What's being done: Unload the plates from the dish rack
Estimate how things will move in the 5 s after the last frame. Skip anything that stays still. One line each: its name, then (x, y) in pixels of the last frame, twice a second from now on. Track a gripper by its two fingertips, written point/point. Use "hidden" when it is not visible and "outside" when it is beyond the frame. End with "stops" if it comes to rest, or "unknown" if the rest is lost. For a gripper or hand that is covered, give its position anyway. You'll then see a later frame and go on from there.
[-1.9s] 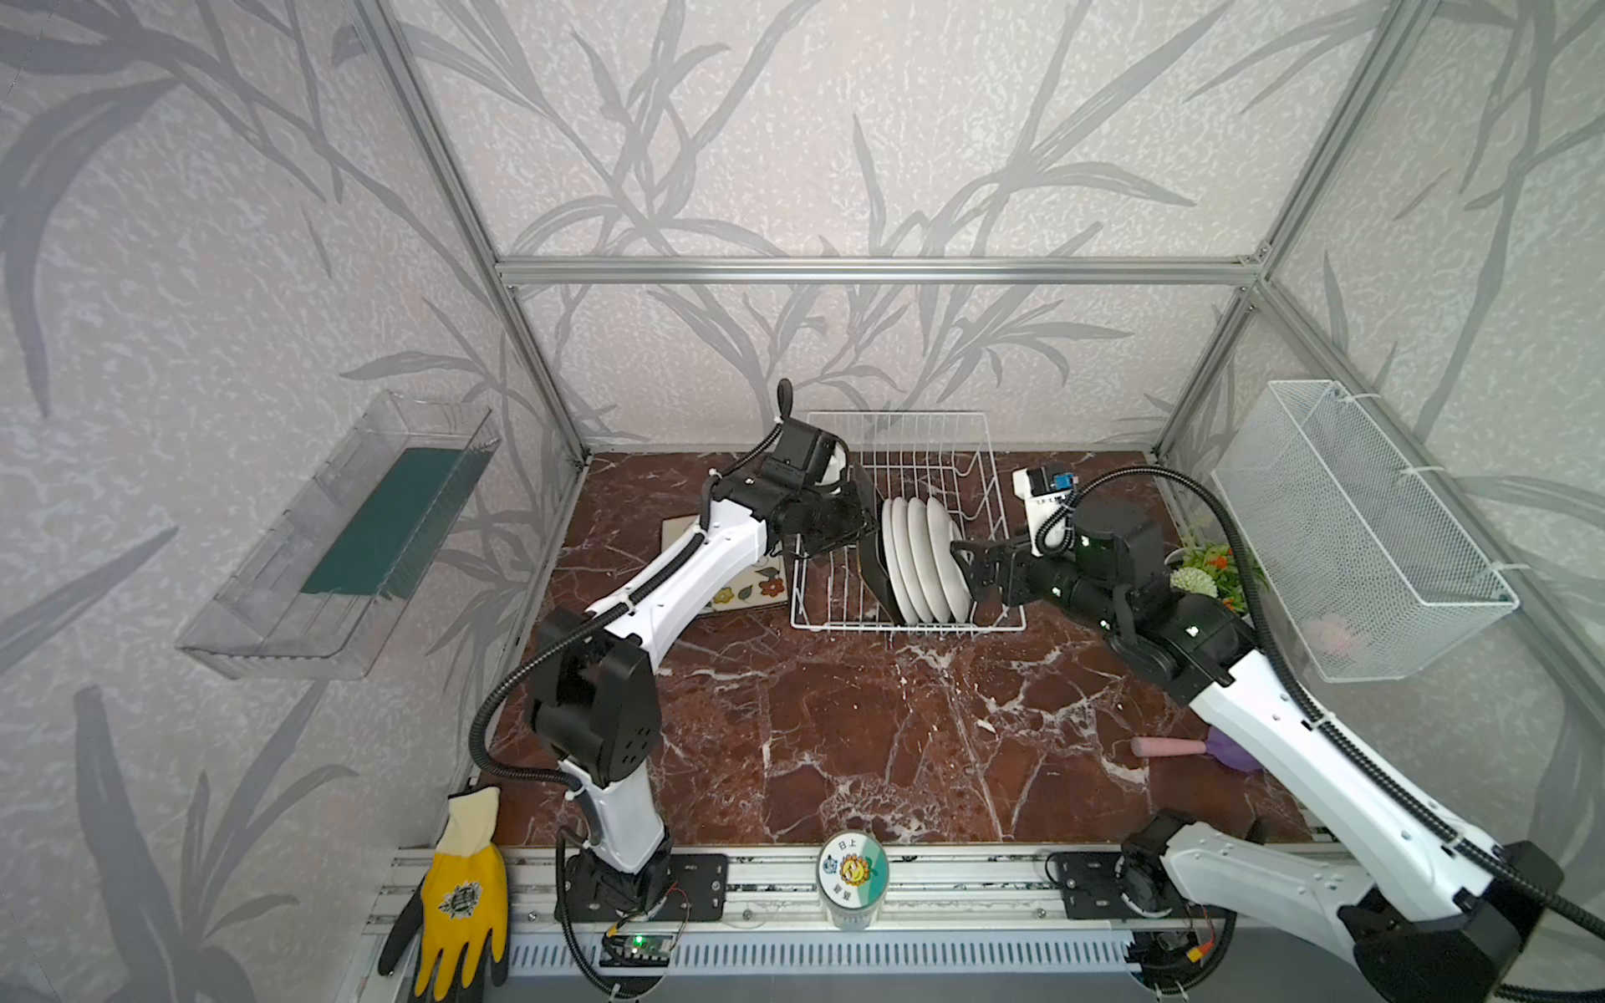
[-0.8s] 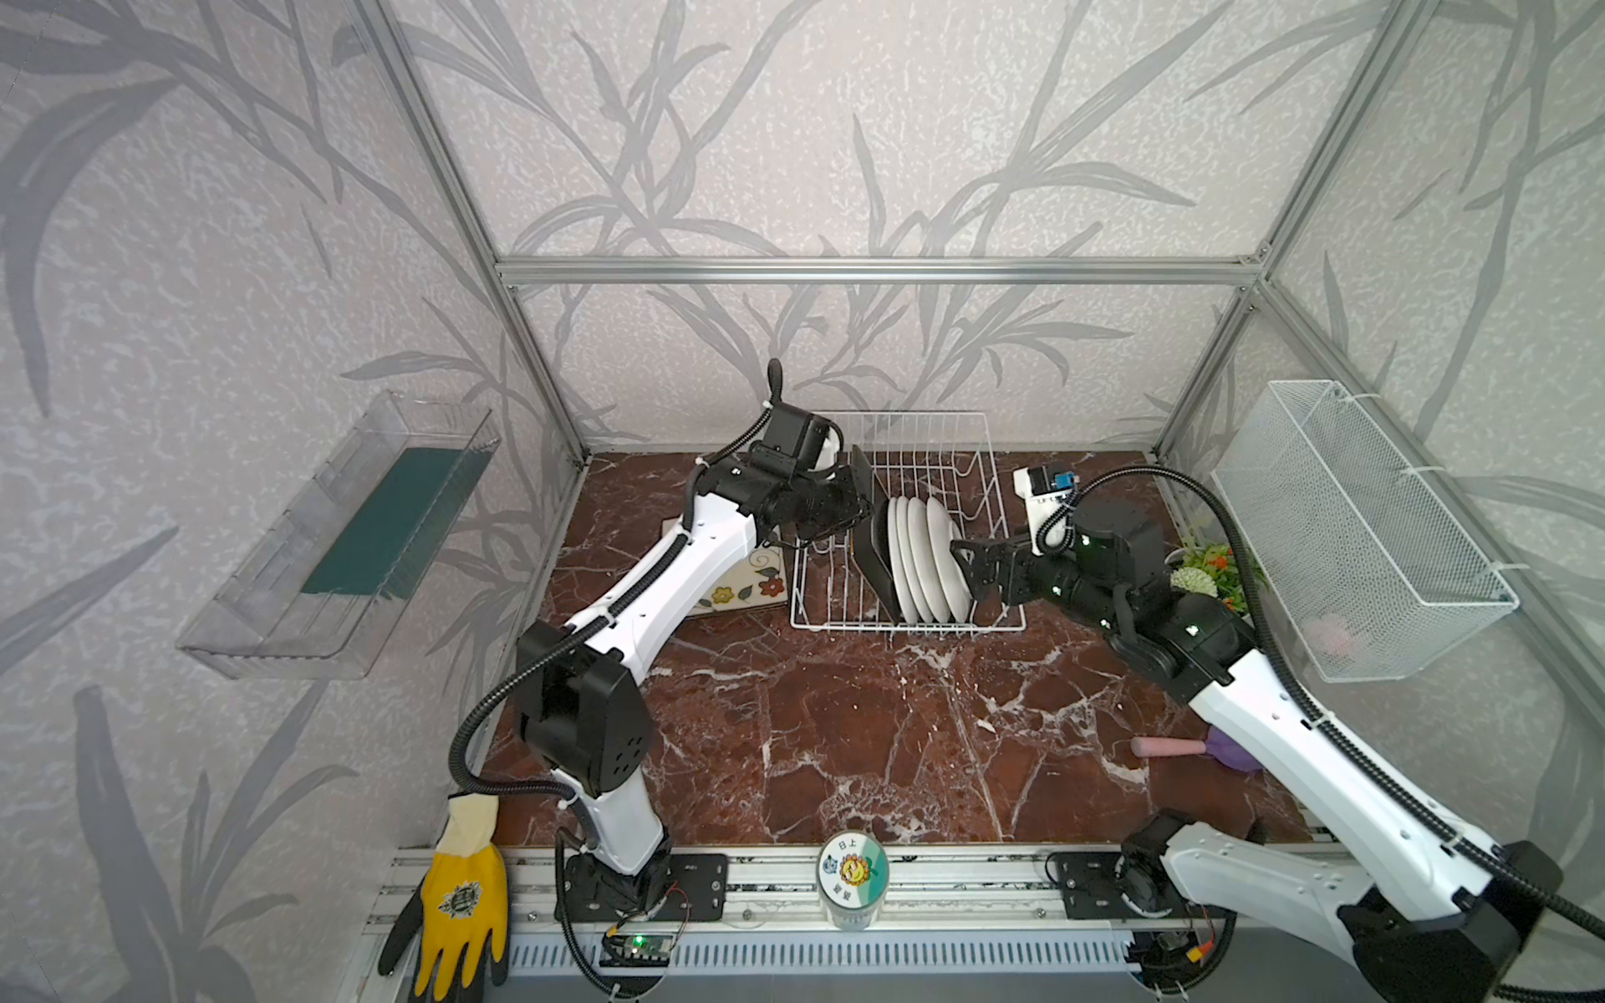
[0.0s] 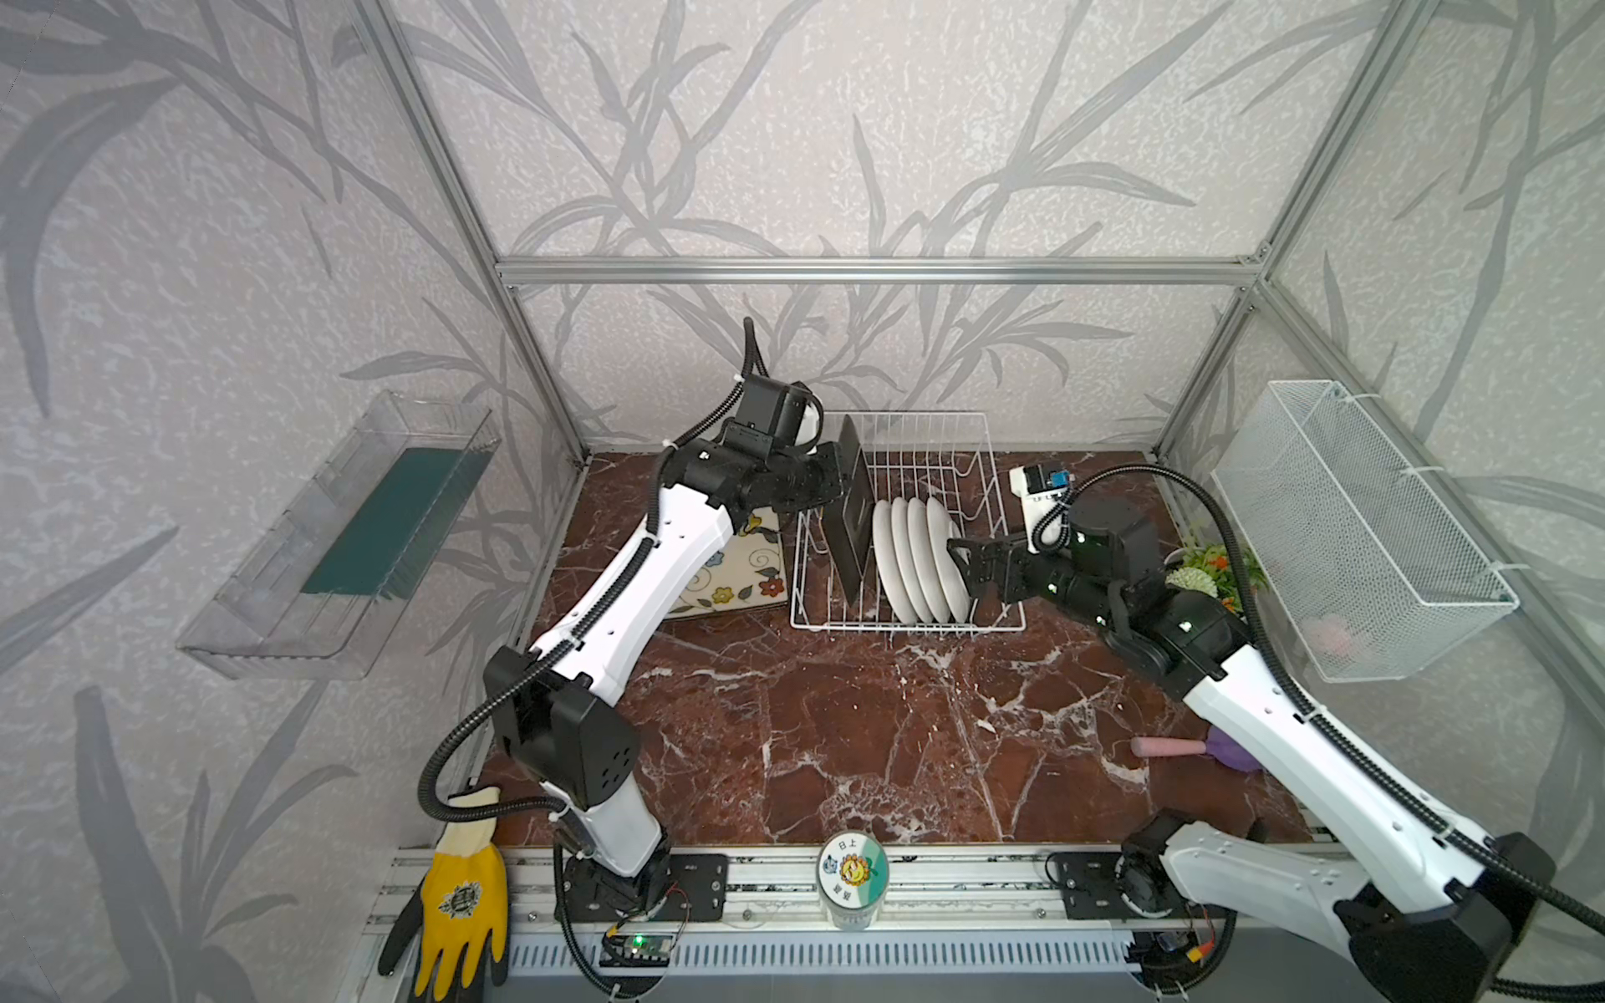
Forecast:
black square plate: (848, 507) (843, 507) (828, 481) (819, 452) (824, 452) (855, 472) (874, 497) (880, 491) (893, 501) stops
robot's left gripper: (847, 481)/(851, 480) (842, 478)/(846, 477) (833, 465)/(837, 465) (817, 445)/(821, 447) (816, 471)/(819, 474) (842, 504)/(844, 509) (867, 538)/(868, 543) (878, 537)/(878, 541) (886, 546)/(886, 551) stops
robot's right gripper: (951, 543)/(1012, 530) (947, 542)/(1008, 531) (952, 533)/(1009, 532) (954, 509)/(998, 529) (947, 479)/(982, 511) (945, 460)/(977, 496) (937, 458)/(969, 492) (929, 479)/(946, 500) (927, 486)/(939, 502) (924, 496)/(933, 507) (924, 501)/(929, 508)

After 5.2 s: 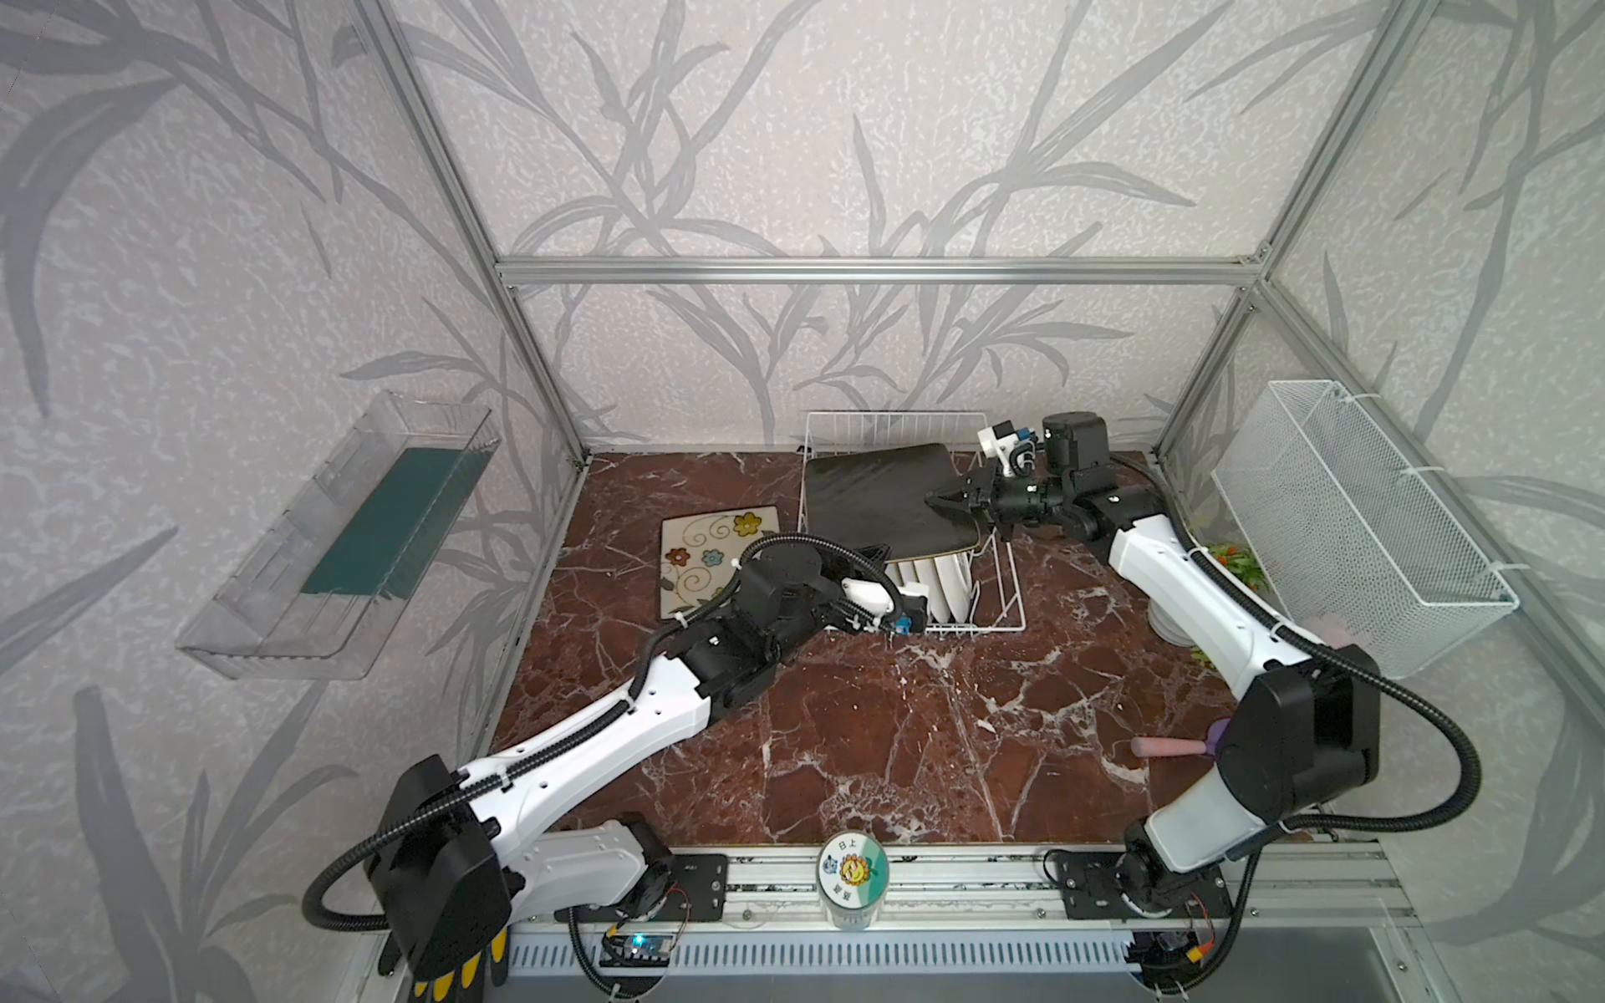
black square plate: (888, 501) (885, 501) (898, 481) (911, 470) (914, 476) (912, 482) (904, 480) stops
robot's left gripper: (887, 550)/(888, 554) (884, 524)/(888, 559) (874, 497)/(885, 561) (796, 459)/(847, 521) (734, 429)/(798, 447) (803, 477)/(840, 470) (848, 487)/(871, 475) (865, 486)/(872, 482) stops
robot's right gripper: (924, 498)/(928, 505) (920, 497)/(923, 503) (934, 481)/(935, 488) (956, 466)/(958, 473) (961, 467)/(963, 473) (958, 476)/(960, 481) (944, 471)/(946, 475) (943, 473)/(944, 476) (943, 473)/(945, 477) (943, 470)/(948, 480) (947, 463)/(962, 486)

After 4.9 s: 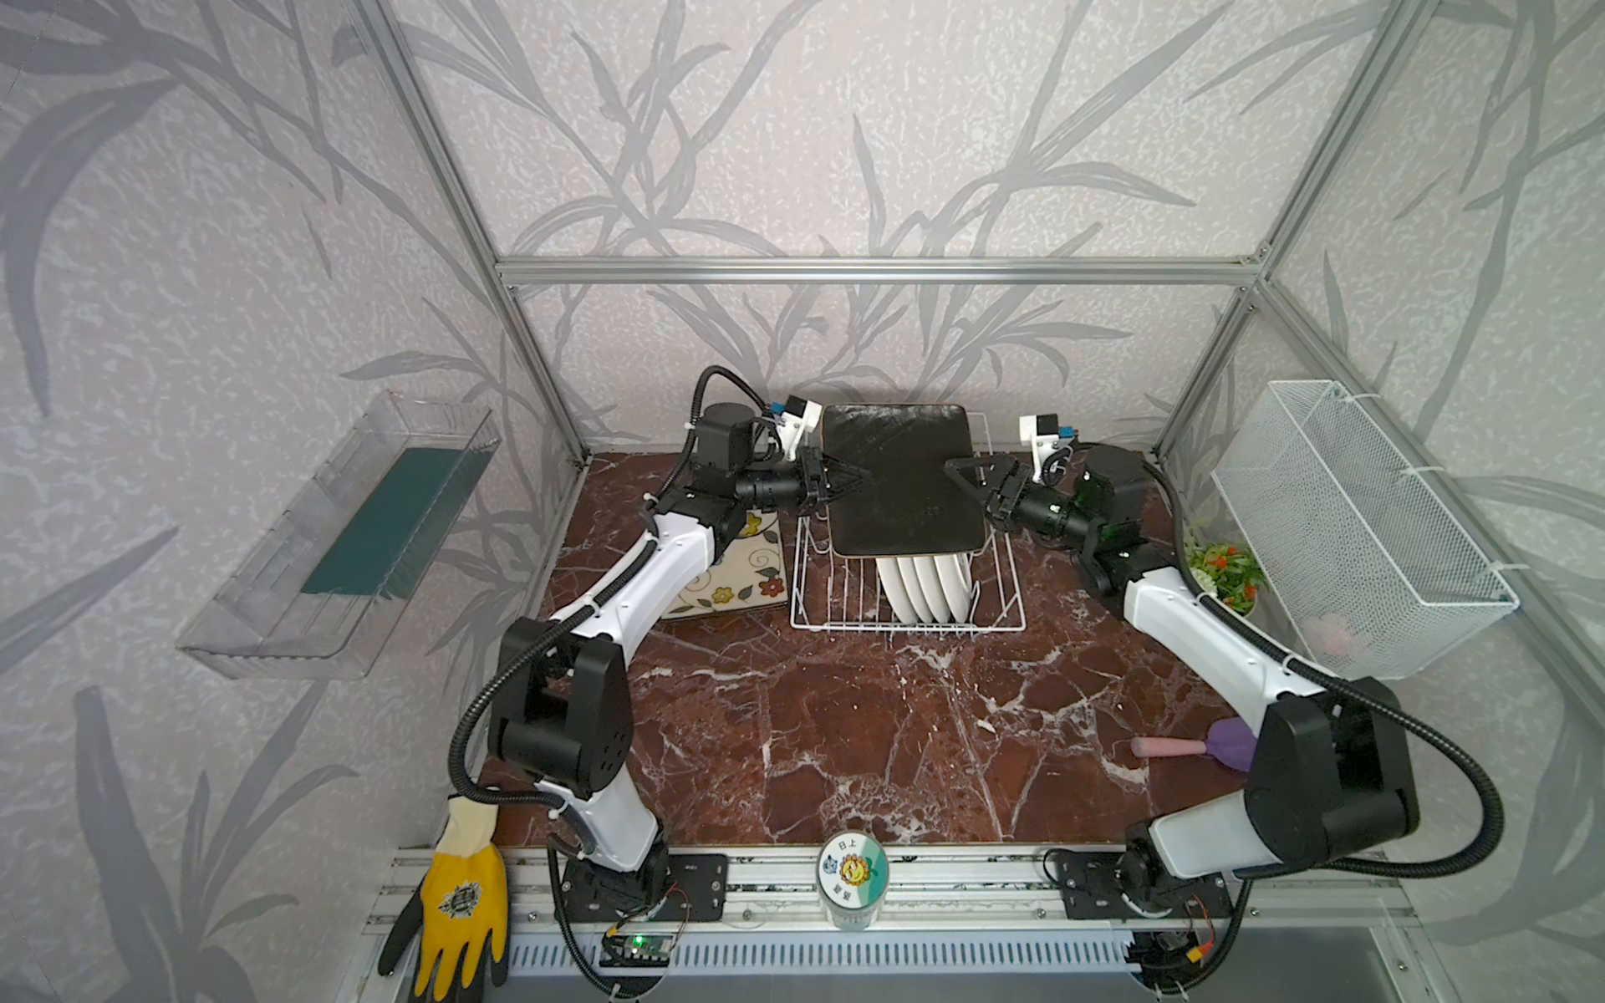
black square plate: (903, 479) (849, 476) (780, 482) (711, 488) (692, 507) (696, 517) (710, 530) (717, 538) (717, 543) stops
robot's left gripper: (865, 477)/(868, 474) (840, 466)/(843, 463) (756, 444)/(761, 441) (678, 486)/(685, 483) (661, 505)/(668, 502) (666, 515)/(672, 512) (680, 527)/(685, 523) (687, 535)/(691, 531) (689, 540)/(692, 536) (684, 544)/(688, 538) (679, 552)/(690, 540)
robot's right gripper: (946, 465)/(957, 484) (961, 471)/(986, 490) (958, 512)/(998, 509) (949, 542)/(992, 522) (908, 564)/(951, 536) stops

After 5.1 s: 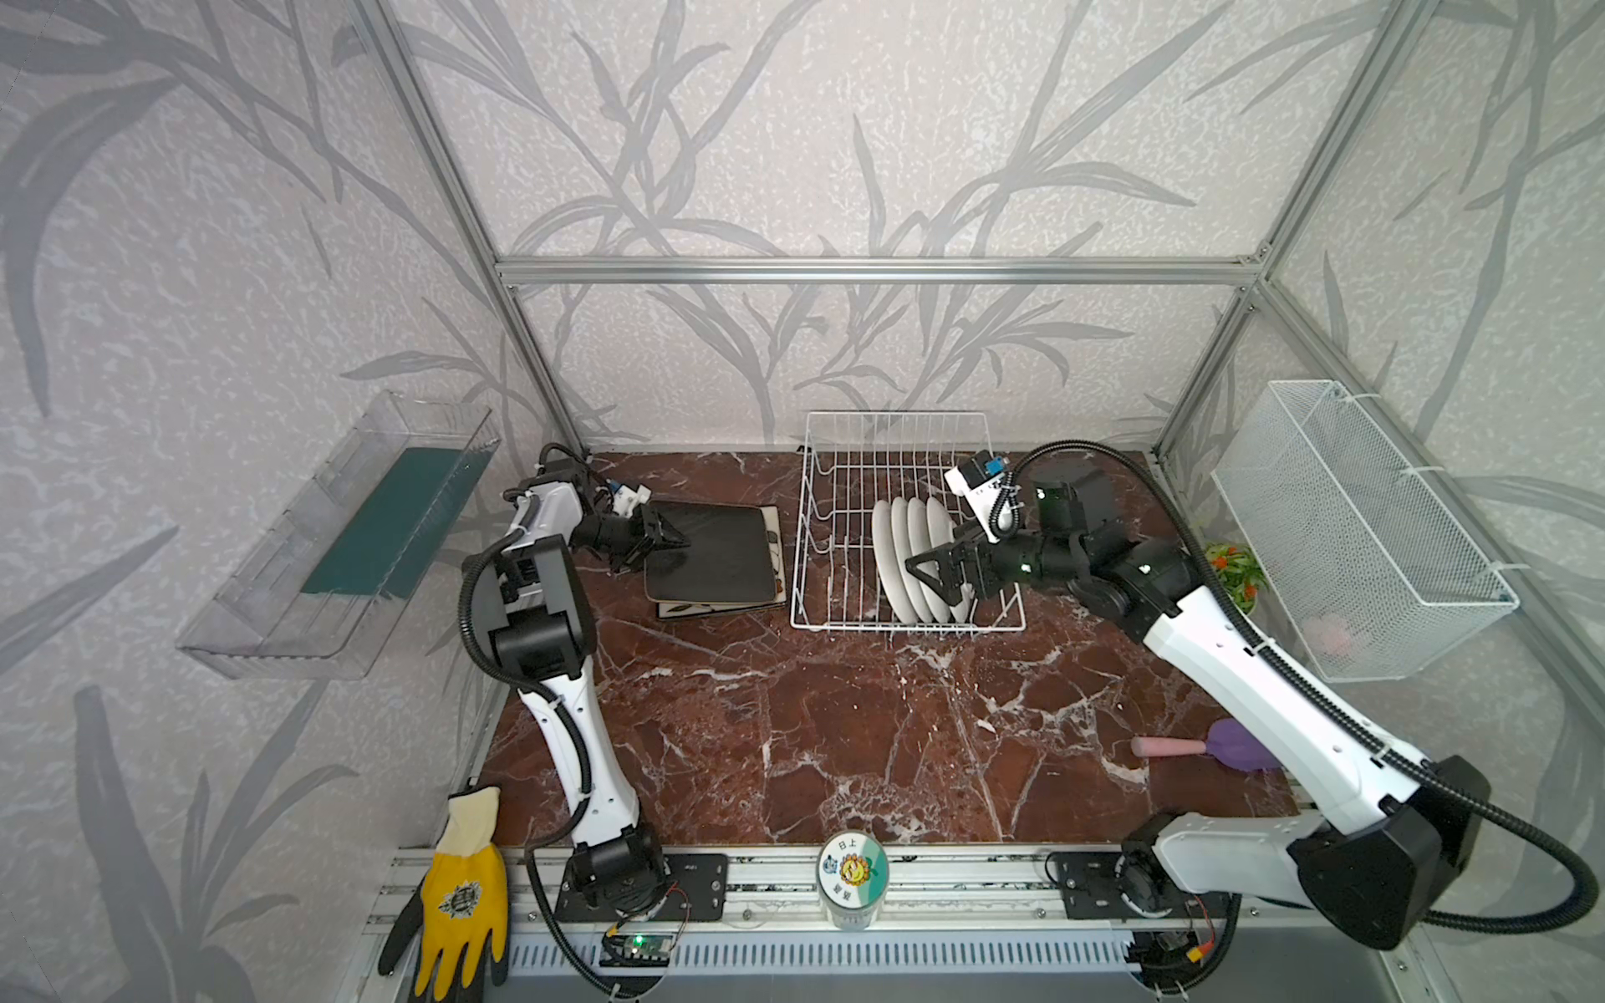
robot's left gripper: (677, 555)/(690, 541) (671, 560)/(689, 543) (660, 564)/(684, 542) (652, 562)/(677, 540) (645, 532)/(683, 505) (659, 493)/(710, 470) (701, 487)/(759, 481) (792, 508)/(831, 508) (860, 536)/(886, 535) (876, 546)/(888, 545) (878, 552)/(891, 551)
robot's right gripper: (907, 566)/(951, 536) (904, 565)/(949, 537) (904, 566)/(948, 538) (903, 564)/(948, 536) (906, 561)/(953, 534) (925, 558)/(979, 530) (952, 559)/(1012, 532) stops

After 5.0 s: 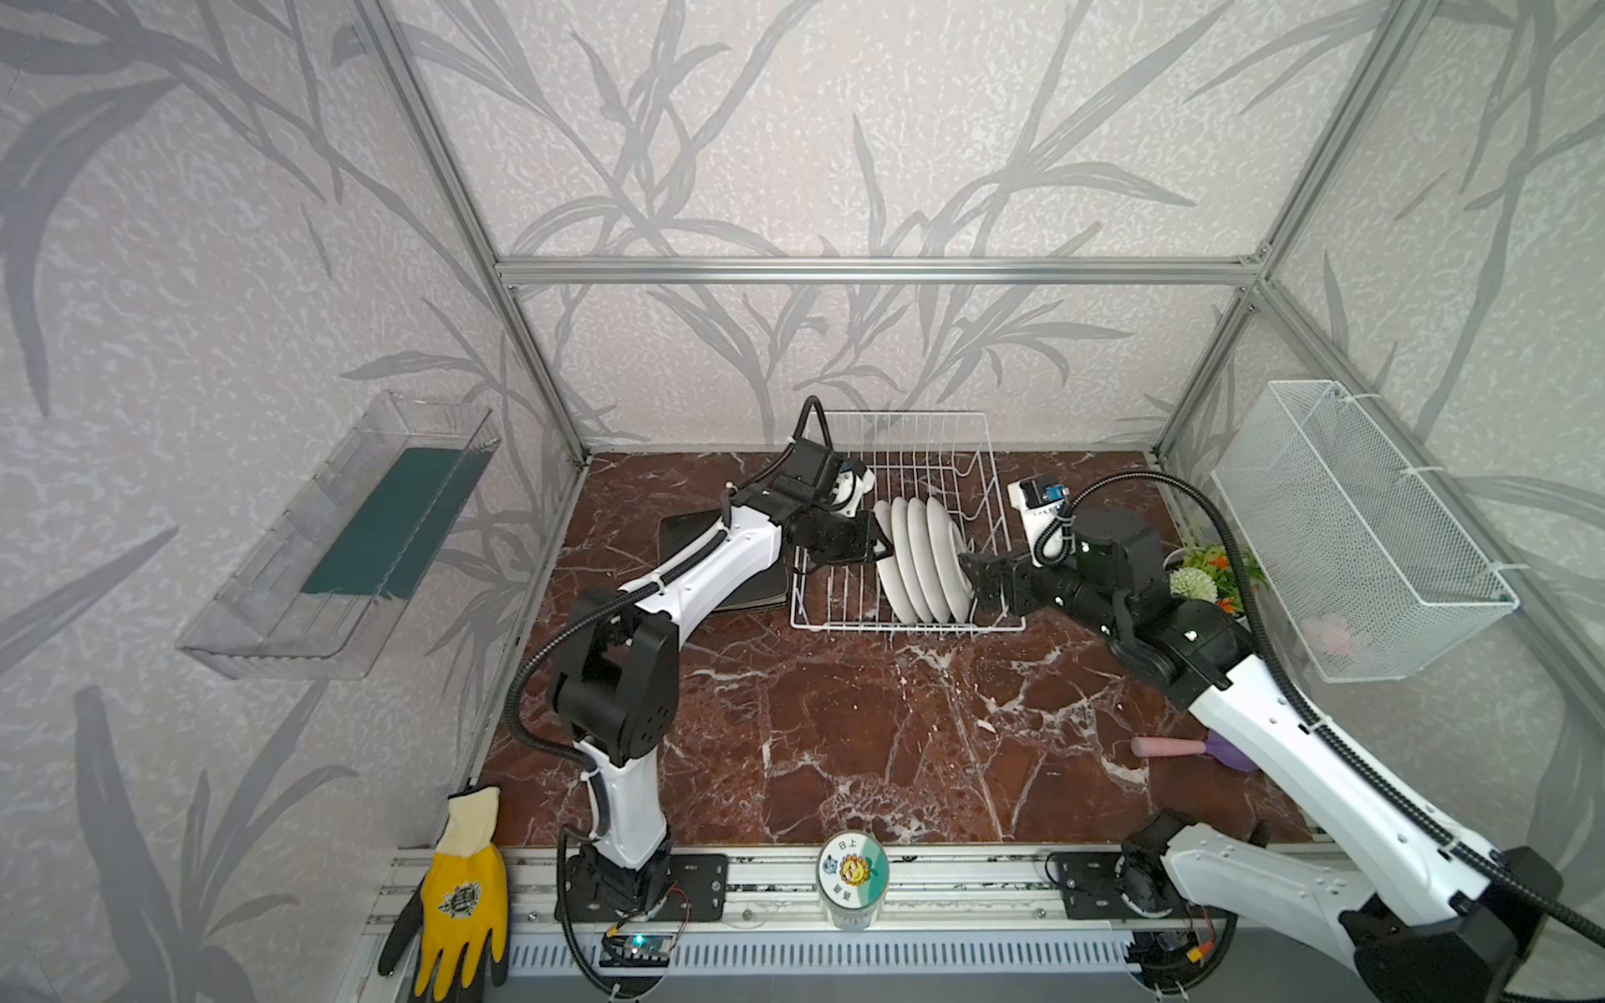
white round plate with red characters: (890, 559) (890, 559) (895, 559) (897, 559) (895, 559) (895, 552) (894, 538) (879, 521) (859, 497) (845, 472) (847, 460)
robot's left gripper: (879, 553)/(892, 551) (886, 552)/(895, 551) (898, 550)/(902, 549) (902, 549)/(904, 548) (900, 551)/(903, 551) (898, 543)/(900, 542) (896, 528)/(898, 527) (881, 511)/(883, 510) (865, 501)/(868, 500) (849, 474)/(852, 473) (841, 470)/(844, 471)
robot's right gripper: (961, 558)/(1024, 535) (962, 558)/(1025, 535) (968, 558)/(1032, 535) (968, 559)/(1031, 536) (967, 559)/(1031, 536) (967, 558)/(1031, 536) (967, 557)/(1031, 536) (967, 556)/(1031, 536) (967, 556)/(1031, 536) (964, 554)/(1026, 535) (962, 526)/(1023, 515)

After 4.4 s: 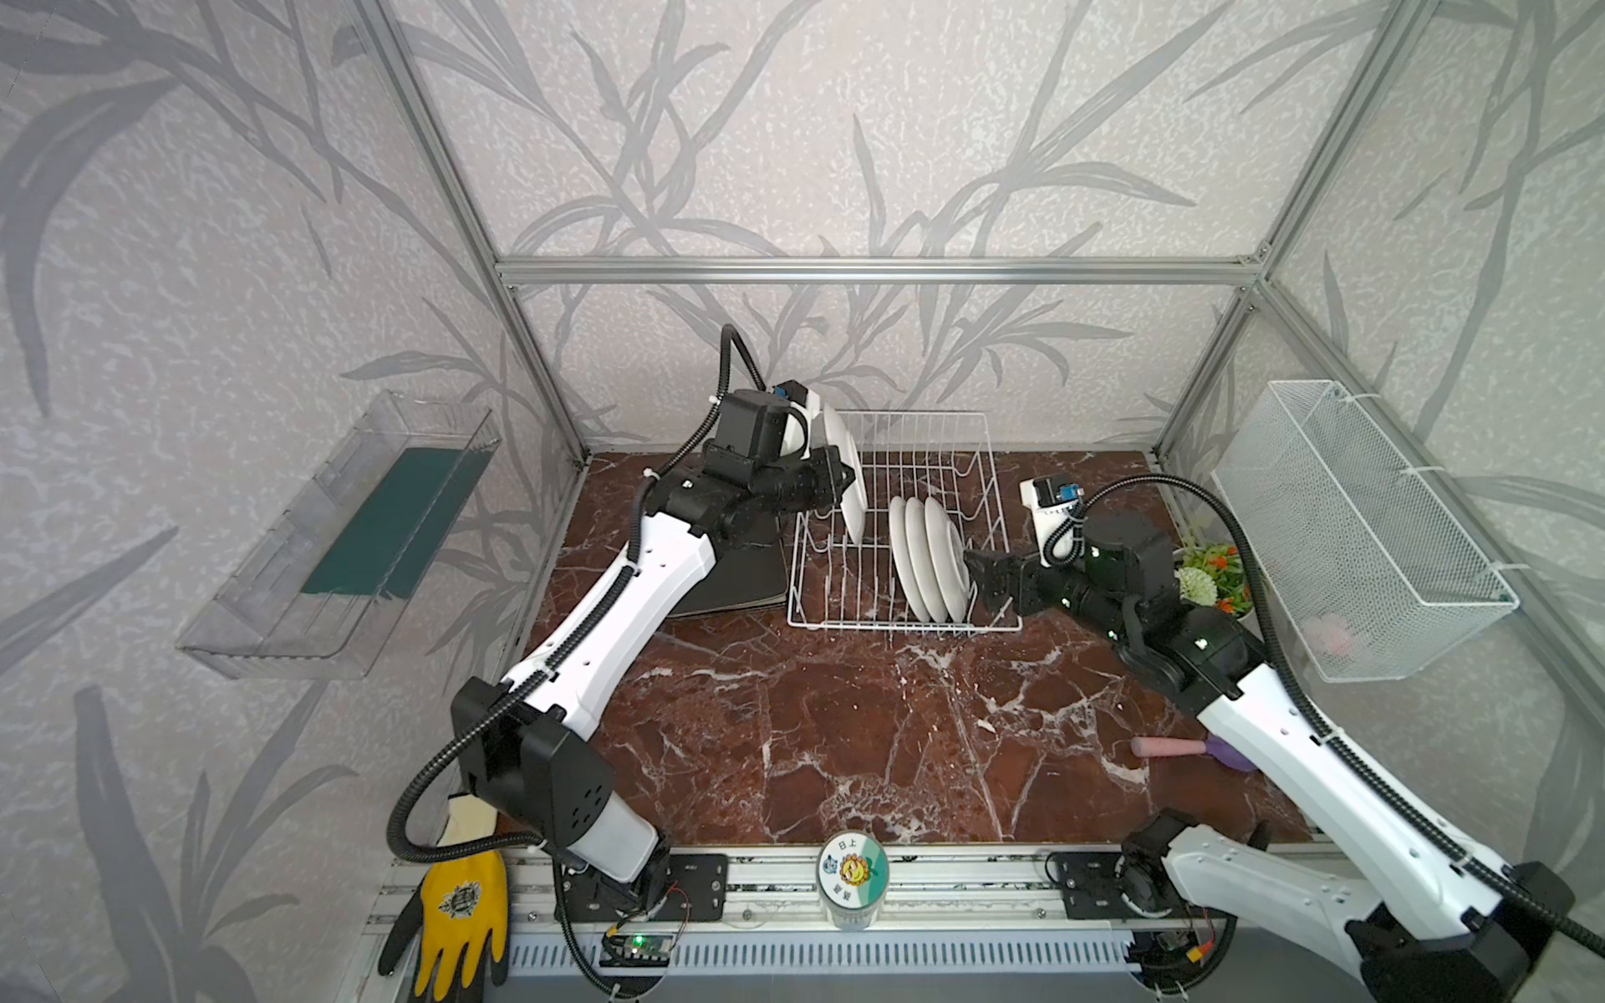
white round plate with red characters: (845, 474) (846, 463) (847, 451) (849, 458) (871, 492) (878, 494) (875, 499) (890, 496) (904, 496) stops
robot's left gripper: (851, 475)/(854, 475) (845, 470)/(848, 471) (834, 497)/(836, 500) (836, 518)/(838, 521) (854, 546)/(854, 550) (856, 547)/(856, 551) (855, 543)/(855, 560) (848, 507)/(862, 566) (797, 459)/(849, 514) (802, 463)/(850, 482) (836, 498)/(871, 506)
robot's right gripper: (965, 555)/(1029, 536) (963, 532)/(1024, 519) (960, 495)/(1017, 493) (929, 476)/(977, 482) (914, 470)/(951, 483) (918, 485)/(934, 492) (922, 493)/(926, 495) (940, 495)/(942, 499) (962, 486)/(964, 489) stops

